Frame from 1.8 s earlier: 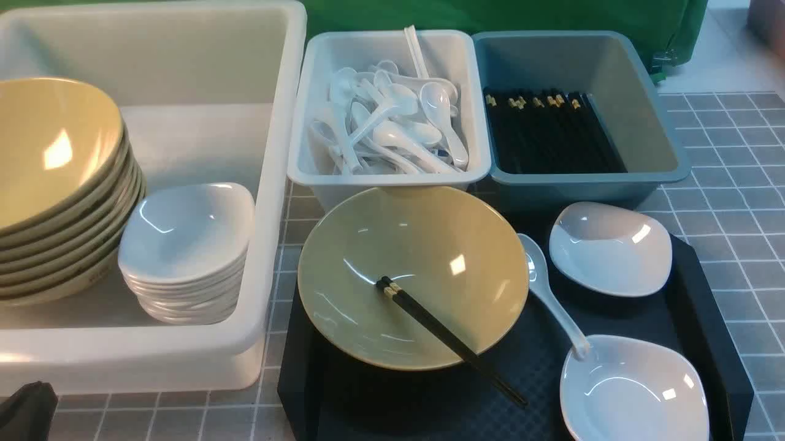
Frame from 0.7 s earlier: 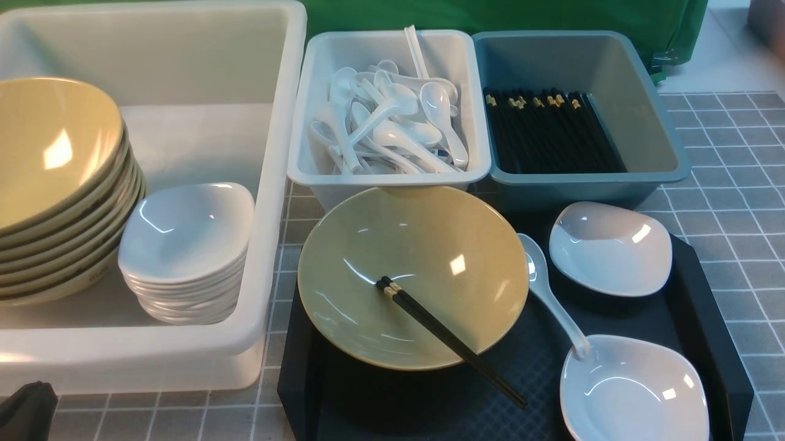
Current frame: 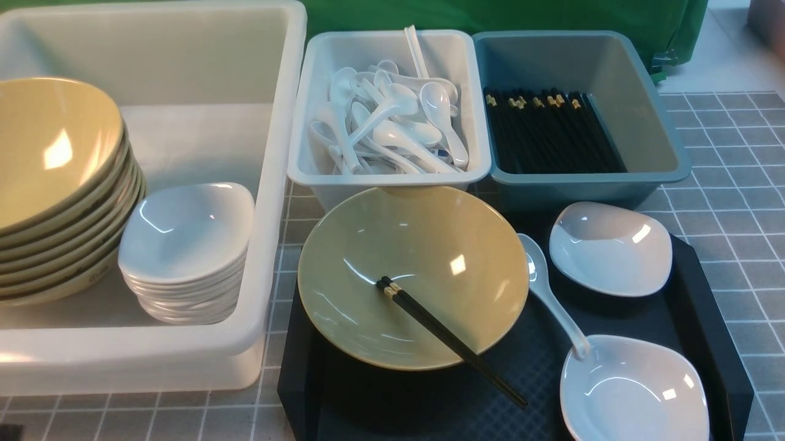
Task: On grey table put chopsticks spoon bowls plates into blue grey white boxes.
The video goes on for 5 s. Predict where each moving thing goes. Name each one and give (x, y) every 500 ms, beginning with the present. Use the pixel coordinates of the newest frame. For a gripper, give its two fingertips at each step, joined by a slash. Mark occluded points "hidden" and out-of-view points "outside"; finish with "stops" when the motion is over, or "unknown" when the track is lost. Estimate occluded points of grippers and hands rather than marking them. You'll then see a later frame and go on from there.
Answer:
black chopsticks with gold bands: (451, 342) (451, 342) (451, 342) (451, 342) (451, 342) (455, 336) (461, 303) (451, 219) (526, 73) (522, 84) (534, 133)
robot's left gripper: outside outside outside (373, 224)/(373, 224) (415, 271)/(415, 311) (431, 307)/(418, 340) (434, 310)/(433, 313) (459, 238)/(459, 240) (563, 23)/(565, 24) (526, 56)/(545, 60) (563, 3)/(589, 16)

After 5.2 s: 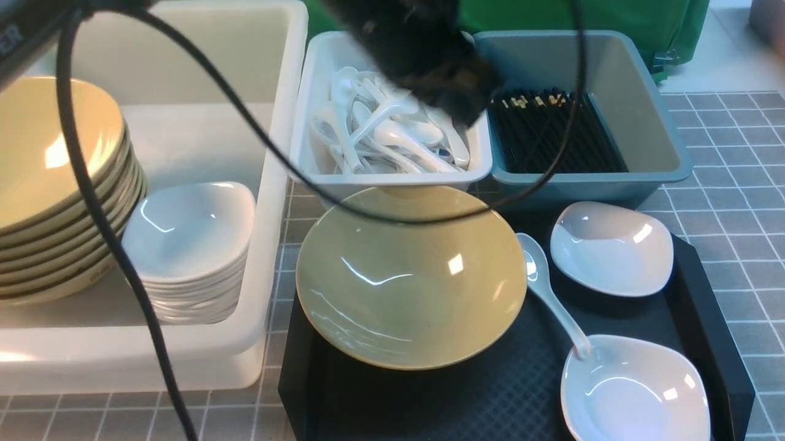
large yellow bowl: (410, 278) (418, 284) (447, 299) (471, 310) (361, 250) (65, 88) (15, 127) (17, 145) stops
robot's left gripper: (468, 124)/(472, 126) (503, 333)/(503, 333) (470, 247)/(478, 252) (383, 249)/(409, 271) (399, 175)/(401, 176) outside outside outside outside (43, 124)/(43, 124) outside
robot's right gripper: outside outside outside outside outside outside outside outside (743, 371)/(759, 364) (583, 326)/(613, 305) (551, 316)/(564, 307)

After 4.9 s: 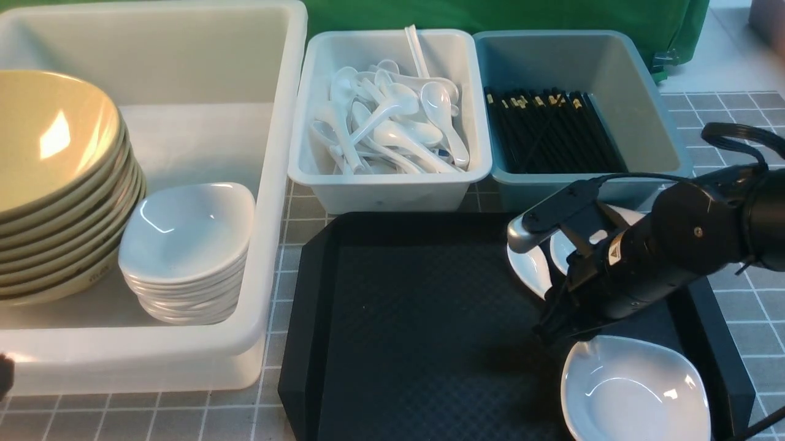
white soup spoon: (546, 293) (537, 289) (535, 294) (539, 305) (540, 312) (531, 310) (488, 187) (445, 115) (439, 123) (443, 125) hidden
small white dish: (634, 396) (634, 396) (634, 396) (634, 396) (631, 396) (622, 398) (617, 397) (616, 397) (616, 397) (601, 397) (479, 239)
robot's left gripper: (0, 365)/(1, 365) outside stops
robot's right gripper: (549, 327)/(571, 311) (495, 178)/(498, 177) (510, 302)/(532, 279) (519, 291)/(521, 289) (549, 296)/(565, 285) (521, 328)/(536, 320) (499, 227)/(507, 223) (403, 61)/(421, 55) (575, 141)/(613, 128) (627, 381)/(662, 366) (561, 249)/(566, 248)

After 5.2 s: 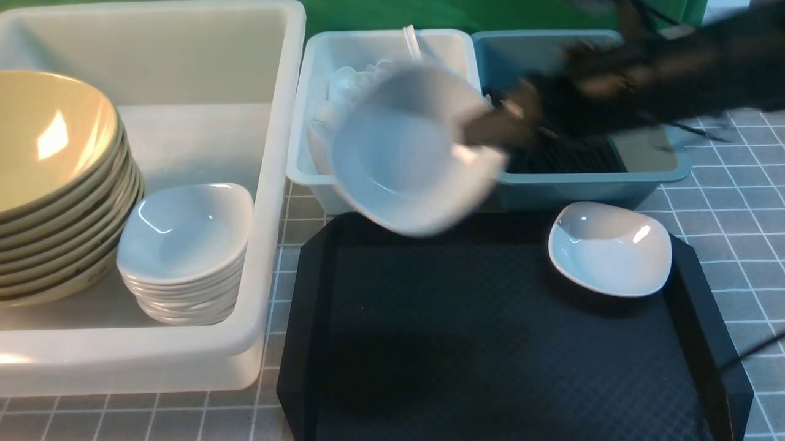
small white dish: (417, 151) (217, 182) (182, 229) stops
small white dish: (611, 250) (611, 250) (611, 250) (603, 261) (589, 282) (516, 220) (379, 167) (243, 207) (179, 225) stops
robot's right gripper: (451, 135)/(455, 136) (239, 152)/(257, 150) (481, 172)/(503, 158) (573, 287)/(576, 286) (609, 248)/(629, 242) (571, 272)/(578, 271) (310, 100)/(314, 101) (223, 129)/(261, 126) (598, 128)/(601, 126) (720, 320)/(723, 317) outside

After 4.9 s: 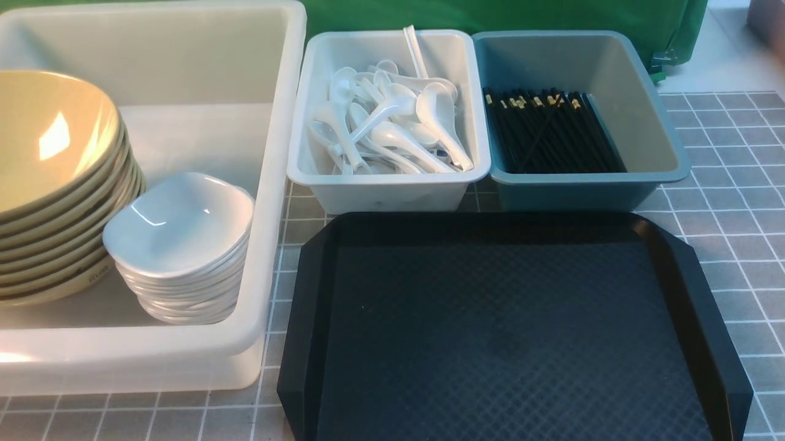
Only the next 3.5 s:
robot's left gripper: outside outside outside outside (43, 394)/(43, 394) (49, 396)/(50, 396) stops

